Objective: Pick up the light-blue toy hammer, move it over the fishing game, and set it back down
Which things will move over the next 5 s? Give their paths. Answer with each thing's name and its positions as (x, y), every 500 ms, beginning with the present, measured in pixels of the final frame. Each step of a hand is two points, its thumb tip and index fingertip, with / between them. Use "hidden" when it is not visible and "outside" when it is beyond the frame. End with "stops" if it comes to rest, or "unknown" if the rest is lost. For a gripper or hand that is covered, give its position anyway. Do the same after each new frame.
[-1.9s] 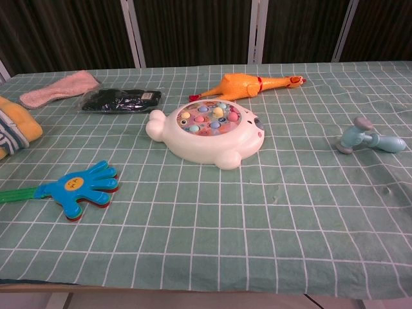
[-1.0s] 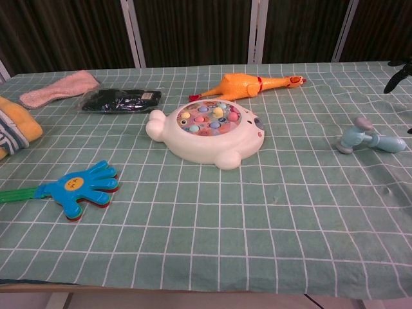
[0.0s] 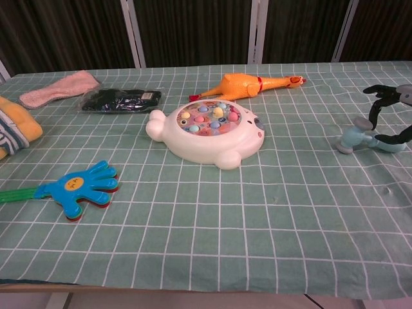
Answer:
light-blue toy hammer: (368, 138) (369, 138) (368, 138) (368, 138) (367, 138) (363, 136) (361, 104) (341, 64) (276, 64) (234, 82) (232, 91)
five-fingered robot hand: (375, 136)/(372, 129) (367, 140)/(365, 128) (363, 140)/(362, 129) (362, 141)/(363, 131) (360, 141)/(365, 134) (355, 138)/(363, 132) (355, 104)/(363, 99) (332, 65)/(338, 58) (265, 67)/(268, 58) (225, 86)/(226, 78) (223, 95)/(223, 87)

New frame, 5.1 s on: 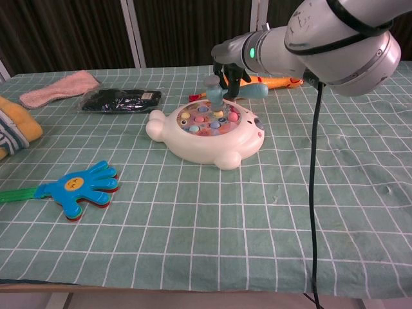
light-blue toy hammer: (233, 92) (235, 91) (259, 82) (256, 90) (257, 92) (279, 81) (349, 105) (355, 133) (351, 137) (354, 138) (357, 137)
five-fingered robot hand: (224, 96)/(224, 88) (225, 95)/(226, 87) (248, 86)/(248, 77) (246, 95)/(246, 87) (246, 98)/(246, 90) (268, 86)/(267, 78) (337, 109)/(343, 100) (342, 136)/(347, 128) (342, 139)/(349, 132) (347, 141)/(354, 134) (351, 140)/(358, 132)

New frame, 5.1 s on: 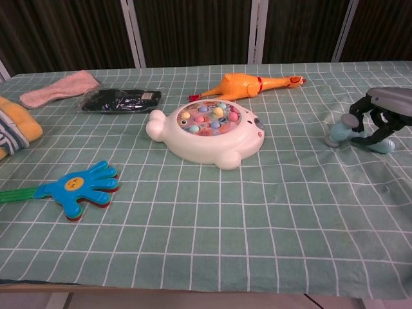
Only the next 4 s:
light-blue toy hammer: (357, 136) (360, 137) (363, 135) (363, 134) (361, 133) (357, 129) (353, 125) stops
five-fingered robot hand: (351, 140)/(359, 131) (353, 142)/(360, 133) (356, 142)/(362, 130) (362, 142)/(365, 128) (367, 141)/(369, 126) (359, 135)/(366, 121) (354, 129)/(364, 115) (360, 127)/(365, 110) (379, 125)/(364, 95)

